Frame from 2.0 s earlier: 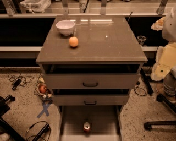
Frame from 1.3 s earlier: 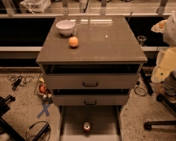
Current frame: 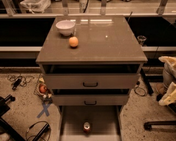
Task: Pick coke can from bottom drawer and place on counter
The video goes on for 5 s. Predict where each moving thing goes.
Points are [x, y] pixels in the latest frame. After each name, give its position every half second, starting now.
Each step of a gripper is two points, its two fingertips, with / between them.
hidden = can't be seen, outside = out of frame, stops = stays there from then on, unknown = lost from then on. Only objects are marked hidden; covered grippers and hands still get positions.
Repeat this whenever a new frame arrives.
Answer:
robot gripper: [159, 58]/[160, 104] [152, 66]/[150, 107] [145, 73]/[140, 110] [137, 84]/[127, 116] [133, 94]/[121, 123] [127, 97]/[115, 124] [120, 99]/[110, 125] [114, 104]/[105, 129] [108, 108]/[101, 132] [100, 110]/[95, 134] [92, 112]/[90, 136]

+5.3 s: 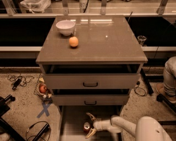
red coke can: [87, 128] [87, 128] [87, 127] [86, 126] [86, 126] [89, 123] [95, 117] [101, 111] [102, 106] [105, 92] [107, 72]
robot gripper: [87, 113]/[86, 138] [86, 115]/[85, 136] [85, 118]/[84, 133] [84, 120]/[83, 131] [84, 120]/[83, 131] [86, 117]/[85, 128] [92, 111]/[90, 121] [98, 103]/[95, 115] [99, 98]/[96, 109] [103, 82]/[98, 93] [106, 62]/[100, 74]

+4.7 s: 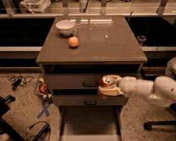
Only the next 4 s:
red coke can: [106, 87] [106, 65] [104, 45] [100, 37] [100, 34] [103, 34] [106, 33] [105, 34] [104, 36]
robot gripper: [104, 77]/[99, 88] [105, 55]/[99, 67] [103, 35]/[96, 46] [98, 27]/[92, 39] [98, 24]/[92, 35] [101, 24]/[95, 34] [105, 24]/[98, 33] [104, 24]/[97, 33] [103, 24]/[96, 34]

